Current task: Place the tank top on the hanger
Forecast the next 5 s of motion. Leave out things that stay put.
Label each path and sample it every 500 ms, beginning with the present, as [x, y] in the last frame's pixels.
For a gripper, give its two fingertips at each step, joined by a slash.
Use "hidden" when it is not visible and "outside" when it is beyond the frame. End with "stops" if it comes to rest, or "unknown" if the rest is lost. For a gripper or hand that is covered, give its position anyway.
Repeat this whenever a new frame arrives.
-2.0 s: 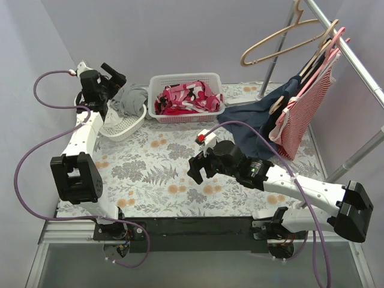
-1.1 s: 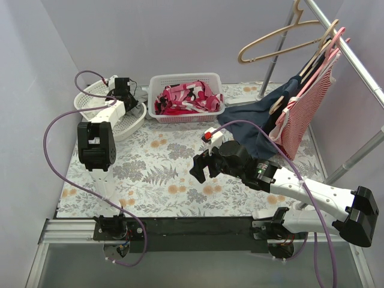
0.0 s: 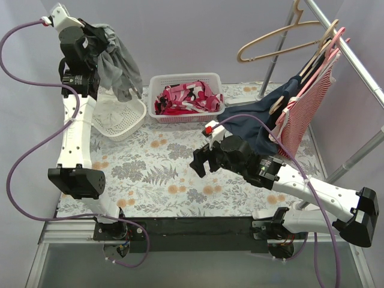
grey tank top: [119, 63] [142, 63] [176, 158] [179, 166] [179, 166] [179, 165] [181, 161] [174, 163] [172, 164] [169, 163] [163, 138]
robot's left gripper: [100, 31]/[102, 29] [120, 22]/[121, 21] [162, 141]/[164, 140] [172, 168]/[187, 166] [187, 194]/[197, 195] [199, 193]/[202, 193] [179, 155]/[180, 155] [164, 160]/[165, 159] [165, 155]/[166, 154] [164, 148]/[165, 148] [135, 107]/[136, 106]
robot's right gripper: [190, 164]/[206, 151] [200, 153]/[217, 141] [211, 170]/[227, 159] [220, 183]/[236, 176] [222, 189]/[238, 185] [224, 186]/[239, 182] [212, 178]/[227, 174] [206, 165]/[218, 163] [203, 168]/[213, 166] [202, 164]/[202, 164] [196, 120]/[196, 120]

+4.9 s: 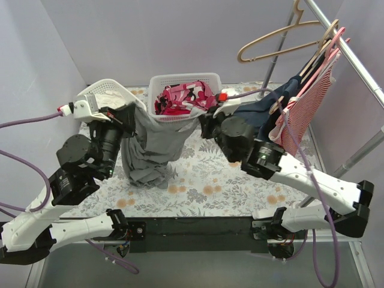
grey tank top: [157, 143] [191, 118] [199, 103] [191, 116] [186, 140] [185, 156] stops
robot's left gripper: [133, 103]/[135, 103] [167, 47]/[169, 47] [169, 42]/[171, 42] [138, 50]/[139, 49] [152, 135]/[153, 135] [159, 161]/[162, 159] [154, 154]/[163, 150] [168, 119]/[178, 118] [160, 115]/[172, 114] [159, 118]/[171, 117] [159, 119]/[171, 118]
robot's right gripper: [199, 115]/[199, 115] [234, 51]/[234, 51] [231, 24]/[231, 24] [226, 52]/[226, 52] [218, 153]/[218, 153] [224, 165]/[225, 165] [214, 169]/[221, 167] [211, 169]/[218, 167] [207, 74]/[224, 75] [234, 47]/[248, 54] [240, 43]/[253, 53]

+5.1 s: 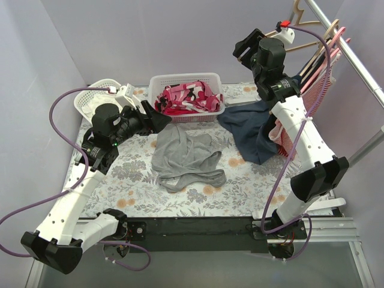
beige clothes hanger: [288, 38] [290, 32] [293, 24] [289, 25] [283, 33] [267, 46] [243, 67] [210, 85] [197, 95] [197, 99] [187, 126]
robot's left gripper: [159, 119]/[171, 118] [158, 119]/[170, 118] [155, 119]/[168, 119] [155, 120]/[168, 119] [153, 121]/[166, 120] [157, 117]/[169, 117] [166, 107]/[177, 106] [179, 101]/[191, 102] [178, 105]/[189, 105] [187, 109]/[189, 109] [167, 132]/[169, 133]
robot's right gripper: [239, 44]/[252, 53] [240, 41]/[252, 51] [243, 43]/[246, 45] [240, 46]/[243, 48] [235, 65]/[239, 67] [225, 86]/[228, 87] [204, 111]/[208, 111] [179, 136]/[182, 136] [173, 143]/[176, 142] [173, 149]/[180, 147] [203, 170]/[212, 167]

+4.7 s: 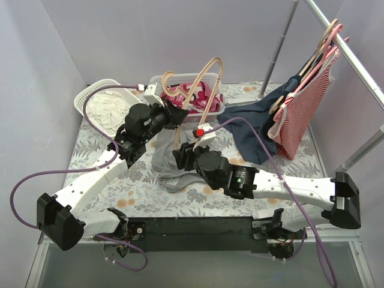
beige clothes hanger: [196, 103] [179, 147] [168, 177] [169, 183] [173, 187] [175, 190] [177, 191] [177, 191] [179, 186] [189, 175] [200, 168]
robot's left gripper: [186, 111]/[187, 111] [161, 145]/[163, 146] [159, 173]/[160, 174] [159, 180]/[160, 180] [165, 183]/[167, 184] [170, 187]/[171, 188] [172, 188]/[173, 189] [172, 188]/[173, 189] [172, 187]/[174, 188] [180, 174]/[182, 175] [192, 168]/[194, 170]
robot's right gripper: [173, 151]/[184, 147] [212, 179]/[220, 176] [223, 177]/[231, 177] [221, 174]/[228, 174] [221, 170]/[226, 170] [222, 172]/[224, 172] [221, 174]/[225, 173] [221, 174]/[221, 174] [216, 161]/[216, 161] [215, 155]/[215, 155] [213, 153]/[213, 153]

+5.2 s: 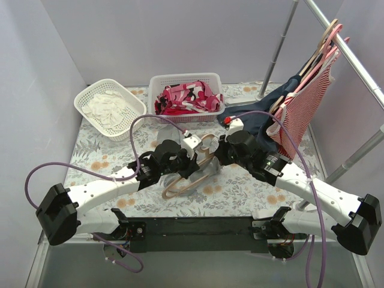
beige clothes hanger: [205, 167] [208, 166] [210, 166] [211, 166] [212, 165] [214, 165] [215, 166] [215, 166] [217, 163] [214, 160] [206, 151]
robot's left gripper: [198, 166]/[199, 167] [201, 166]/[202, 168] [203, 167]/[204, 168] [205, 166]/[206, 167] [198, 158]/[210, 165] [168, 155]/[181, 153] [161, 184]/[169, 181] [168, 186]/[175, 183] [170, 186]/[171, 185] [165, 182]/[166, 182] [164, 161]/[166, 160]
robot's right gripper: [215, 152]/[215, 152] [213, 158]/[219, 155] [209, 153]/[216, 149] [209, 153]/[212, 151] [212, 153]/[212, 153] [213, 153]/[214, 153] [216, 151]/[217, 151] [216, 152]/[217, 152] [218, 151]/[219, 151] [219, 146]/[221, 146] [213, 146]/[214, 146]

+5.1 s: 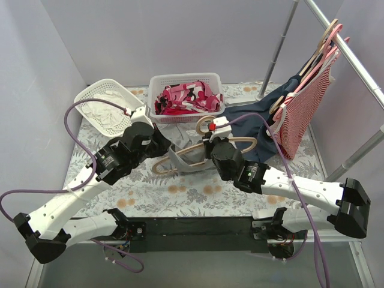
grey tank top: [189, 151] [191, 141] [199, 117] [201, 139] [196, 161] stops
beige clothes hanger: [205, 150] [197, 110] [209, 64] [203, 91] [195, 119] [199, 120] [198, 122] [196, 126] [193, 130] [190, 132] [188, 132]
robot's left gripper: [168, 142]/[170, 141] [167, 95]/[184, 93] [112, 52]/[130, 51] [134, 80]/[153, 87] [156, 127]/[172, 137] [162, 135]/[175, 145] [163, 137]/[173, 145] [166, 145]/[168, 147] [159, 148]/[161, 150] [155, 148]/[157, 149] [153, 148]/[155, 150]
robot's right gripper: [205, 136]/[207, 136] [200, 91]/[202, 90] [217, 36]/[219, 36] [188, 95]/[190, 94] [202, 100]/[203, 99] [201, 103]/[202, 102] [204, 102]/[205, 101] [204, 103]/[206, 102] [200, 121]/[215, 110] [203, 132]/[214, 122] [201, 124]/[206, 120]

